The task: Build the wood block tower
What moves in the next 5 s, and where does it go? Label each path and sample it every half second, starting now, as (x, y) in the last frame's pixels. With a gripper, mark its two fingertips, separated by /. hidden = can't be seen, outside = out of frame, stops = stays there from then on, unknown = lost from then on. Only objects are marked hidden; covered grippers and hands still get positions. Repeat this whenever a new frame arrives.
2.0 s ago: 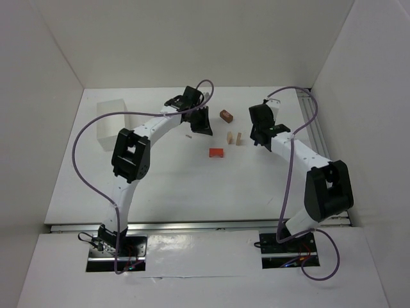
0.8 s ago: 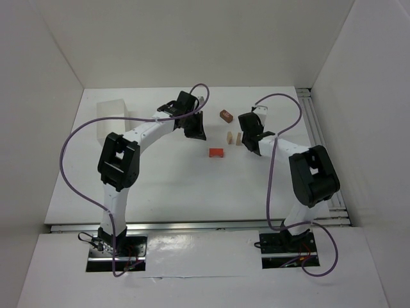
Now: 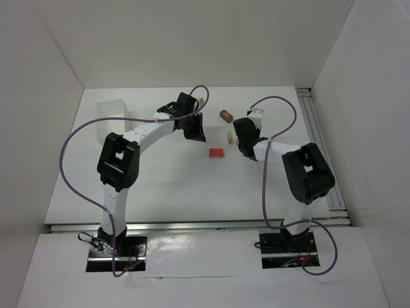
robot's left gripper: (205, 141)/(205, 141) (208, 136)/(208, 136) (217, 135)/(217, 135) (219, 137)/(219, 137) (220, 139)/(220, 139) (223, 140)/(223, 140) (226, 140)/(226, 140) (227, 140)/(227, 140) (228, 140)/(228, 140) stops
robot's right gripper: (248, 138)/(254, 139) (245, 137)/(257, 139) (251, 124)/(268, 129) (266, 131)/(268, 132) (262, 148)/(262, 148) (258, 147)/(258, 147) (257, 145)/(257, 145) (254, 144)/(254, 144) (252, 143)/(252, 143) (250, 142)/(250, 142) (248, 142)/(248, 142)

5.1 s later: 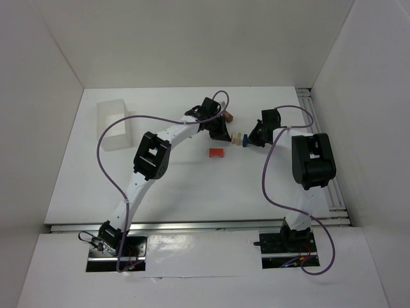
robot's left gripper: (230, 141)/(230, 141) (231, 141)/(231, 141) (232, 141)/(232, 141) (231, 142)/(231, 142) (230, 143)/(230, 143) (227, 143)/(227, 143) (219, 131)/(219, 131) (202, 136)/(202, 136) stops
robot's right gripper: (247, 141)/(247, 141) (245, 141)/(245, 141) (244, 139)/(244, 139) (244, 138)/(245, 139) (247, 138)/(248, 139) (255, 134)/(260, 137) (242, 125)/(260, 133) (236, 131)/(254, 138) (233, 132)/(252, 138) (233, 134)/(250, 139) (232, 136)/(247, 140)

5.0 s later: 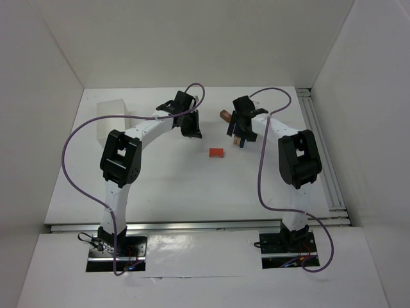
light wood block: (236, 139) (236, 139) (236, 140) (237, 145) (238, 153) (238, 152) (238, 152) (238, 152) (239, 152) (239, 151) (225, 143)
light wood block: (239, 139) (239, 140) (239, 140) (240, 146) (241, 153) (241, 152) (241, 152) (242, 152) (242, 152) (242, 151) (228, 143)
blue block: (242, 141) (242, 141) (242, 142) (243, 147) (245, 154) (245, 153) (245, 153) (245, 153) (245, 153) (245, 152) (232, 143)
robot's left gripper: (201, 136)/(201, 136) (201, 136)/(201, 136) (201, 136)/(201, 136) (201, 137)/(201, 137) (201, 137)/(201, 137) (201, 136)/(201, 136) (201, 136)/(201, 136) (201, 137)/(201, 137) (201, 137)/(201, 137) (200, 137)/(200, 137) (181, 134)/(181, 134)
robot's right gripper: (232, 136)/(247, 140) (234, 136)/(245, 139) (235, 137)/(245, 139) (234, 139)/(245, 141) (237, 151)/(248, 151) (236, 149)/(247, 150) (235, 153)/(251, 153) (236, 153)/(249, 153) (238, 153)/(248, 153) (238, 152)/(249, 152) (220, 140)/(231, 140)

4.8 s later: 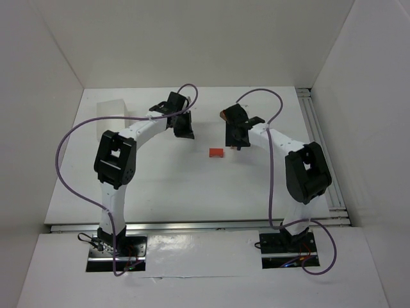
light wood block: (232, 144) (212, 141) (213, 145) stops
light wood block: (235, 144) (216, 141) (216, 145) stops
blue block: (239, 144) (219, 141) (220, 145) stops
robot's left gripper: (193, 137)/(193, 137) (177, 132)/(177, 132) stops
robot's right gripper: (230, 145)/(241, 145) (210, 140)/(221, 140) (212, 145)/(223, 145) (212, 147)/(223, 147) (212, 149)/(223, 149) (211, 149)/(222, 149) (207, 149)/(226, 149) (201, 124)/(222, 125) (219, 111)/(238, 112) (221, 105)/(238, 110) (222, 107)/(239, 112)

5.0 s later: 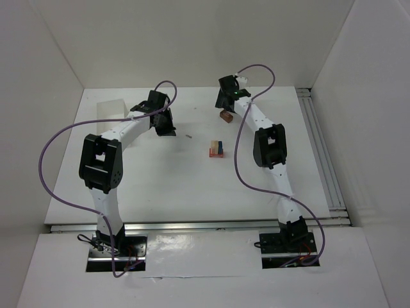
brown block: (226, 116) (229, 119) (232, 119) (232, 117) (221, 132) (243, 130) (238, 132) (224, 136) (218, 139) stops
robot's right gripper: (222, 107)/(239, 112) (224, 117)/(240, 120) (226, 118)/(239, 120) (226, 111)/(240, 113) (211, 133)/(227, 133) (221, 130)/(236, 132) (246, 130)/(260, 134) (213, 135)/(228, 135) (212, 138)/(226, 138) stops

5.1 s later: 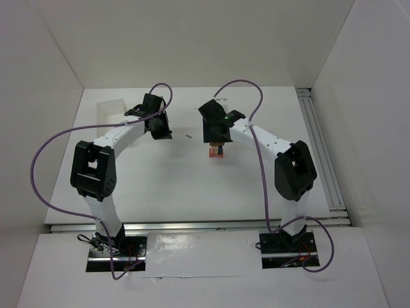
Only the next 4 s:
robot's left gripper: (171, 137)/(171, 137) (171, 137)/(171, 137) (171, 137)/(171, 137) (171, 138)/(171, 138) (171, 138)/(171, 138) (170, 138)/(170, 138) (153, 129)/(168, 126) (124, 133)/(141, 130) (105, 147)/(124, 143)
robot's right gripper: (210, 140)/(225, 139) (210, 141)/(225, 140) (210, 141)/(224, 140) (208, 142)/(225, 141) (206, 141)/(224, 140) (215, 114)/(238, 115) (264, 126)/(285, 135) (264, 136)/(284, 145) (265, 140)/(285, 150)

